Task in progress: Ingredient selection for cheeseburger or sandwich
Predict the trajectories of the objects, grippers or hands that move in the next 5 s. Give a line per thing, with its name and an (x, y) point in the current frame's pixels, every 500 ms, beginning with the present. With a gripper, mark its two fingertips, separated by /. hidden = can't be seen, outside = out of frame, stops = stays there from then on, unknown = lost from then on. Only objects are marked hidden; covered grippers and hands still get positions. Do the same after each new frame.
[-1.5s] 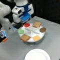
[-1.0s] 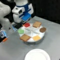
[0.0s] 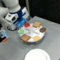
gripper: (19, 29)/(25, 23) (16, 34)/(22, 27) (16, 38)/(22, 31) (18, 39)/(22, 32) (20, 40)/(23, 33) (20, 41)/(22, 34) (20, 42)/(22, 34) (21, 43)/(22, 36) (23, 43)/(24, 35) (24, 42)/(25, 35) (24, 42)/(25, 35)

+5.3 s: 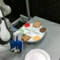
bread slice: (25, 38) (25, 38) (25, 38) (24, 37) (22, 37) (20, 37) (21, 39) (23, 41) (27, 43) (31, 46) (35, 51)
gripper: (24, 42)/(24, 35) (24, 41)/(24, 37) (24, 40)/(24, 39) (23, 40)/(24, 39) (20, 39)/(20, 38) (18, 40)/(18, 38) (18, 41)/(18, 39) (19, 42)/(20, 41) (25, 44)/(25, 42) (30, 47)/(31, 46) (34, 51)/(34, 49)

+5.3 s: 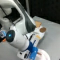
bread slice: (37, 53) (39, 56) (39, 58) (38, 58) (38, 59) stops
gripper: (35, 53)/(36, 51) (37, 56)/(38, 54) (37, 57)/(38, 56) (37, 57)/(38, 56) (36, 59)/(37, 55) outside/(38, 53) (33, 58)/(37, 48) (31, 50)/(36, 41) (30, 39)/(35, 32) (27, 33)/(33, 28) (29, 31)/(34, 26)

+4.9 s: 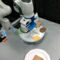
bread slice: (37, 24) (37, 24) (37, 24) (37, 24) (37, 24) (37, 24) (37, 24) (37, 24) (37, 24) (36, 24) (36, 24)
yellow cheese slice: (36, 38) (36, 38) (36, 38) (36, 38) (36, 38) (36, 38) (36, 38) (37, 38) (37, 38) (38, 37) (38, 37)
gripper: (29, 31)/(34, 26) (30, 30)/(35, 26) (29, 31)/(34, 27) (29, 32)/(33, 28) (29, 33)/(33, 28) (29, 34)/(34, 29) (29, 34)/(34, 29) (30, 34)/(34, 30) (30, 34)/(34, 29) (31, 35)/(33, 30) (31, 35)/(33, 30)

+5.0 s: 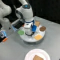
bread slice: (36, 24) (35, 24) (33, 24) (30, 24) (28, 25) (28, 25) stops
green lettuce leaf: (21, 33) (21, 33) (22, 35) (23, 36) (25, 38) (25, 38) stops
red tomato slice: (26, 26) (25, 26) (24, 27) (22, 29) (21, 30) (21, 31) stops
brown burger patty: (43, 29) (42, 28) (41, 27) (40, 26) (38, 25) (37, 24) stops
yellow cheese slice: (38, 37) (39, 37) (41, 35) (42, 34) (42, 32) (43, 31) stops
gripper: (31, 35)/(33, 30) (32, 35)/(33, 30) (32, 35)/(32, 30) (34, 34)/(32, 30) (35, 34)/(31, 30) (35, 33)/(31, 30) (35, 33)/(31, 30) (34, 34)/(31, 29) (33, 33)/(31, 29) (32, 31)/(30, 26) (31, 30)/(29, 26)

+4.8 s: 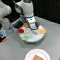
gripper: (32, 31)/(30, 26) (30, 30)/(29, 25) (29, 29)/(30, 24) (28, 27)/(33, 22) (26, 27)/(32, 23) (23, 30)/(28, 24) (21, 32)/(26, 26) (19, 36)/(23, 29) (19, 38)/(22, 30) (20, 40)/(23, 32) (20, 42)/(22, 34)

